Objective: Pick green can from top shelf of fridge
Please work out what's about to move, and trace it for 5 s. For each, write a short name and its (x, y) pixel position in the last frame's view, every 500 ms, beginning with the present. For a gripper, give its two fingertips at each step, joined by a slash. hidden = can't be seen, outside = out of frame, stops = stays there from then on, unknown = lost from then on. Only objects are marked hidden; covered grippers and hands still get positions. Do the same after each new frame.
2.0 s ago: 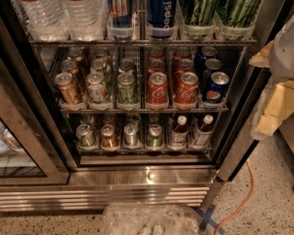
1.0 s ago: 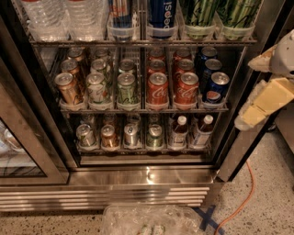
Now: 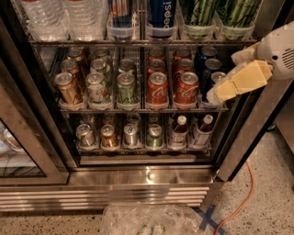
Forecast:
gripper with yellow fingers: (210, 98)/(232, 58) (206, 94)/(230, 56) (201, 93)/(227, 57) (189, 90)/(219, 59) (164, 82)/(201, 61) (147, 76)/(187, 61) (145, 74)/(180, 60) (138, 60)/(171, 49) (137, 43)/(169, 34) (148, 39)/(180, 29) (164, 36)/(198, 28)

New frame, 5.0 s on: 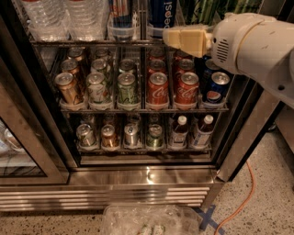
gripper with yellow fingers: (164, 36)/(198, 28) (167, 19)/(200, 13) (173, 14)/(207, 10) (177, 15)/(212, 11) (177, 17)/(212, 12) (175, 9)/(210, 7) (175, 8)/(211, 7) (177, 8)/(213, 7) (178, 9)/(214, 9) (178, 10)/(215, 11) (181, 10)/(213, 11)

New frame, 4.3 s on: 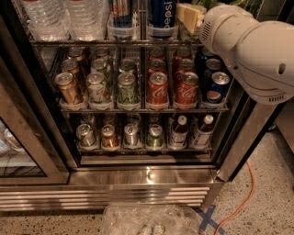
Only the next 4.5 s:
green soda can: (199, 16) (200, 15) (200, 15) (200, 13) (197, 2) hidden hidden (254, 24) (249, 36) (219, 52)
gripper with yellow fingers: (177, 10)/(215, 11) (180, 10)/(214, 11) (182, 10)/(212, 11) (184, 8)/(211, 9) (181, 0)/(209, 0) outside outside (228, 24)/(254, 18) (222, 41)/(248, 33) (193, 60)/(221, 48)

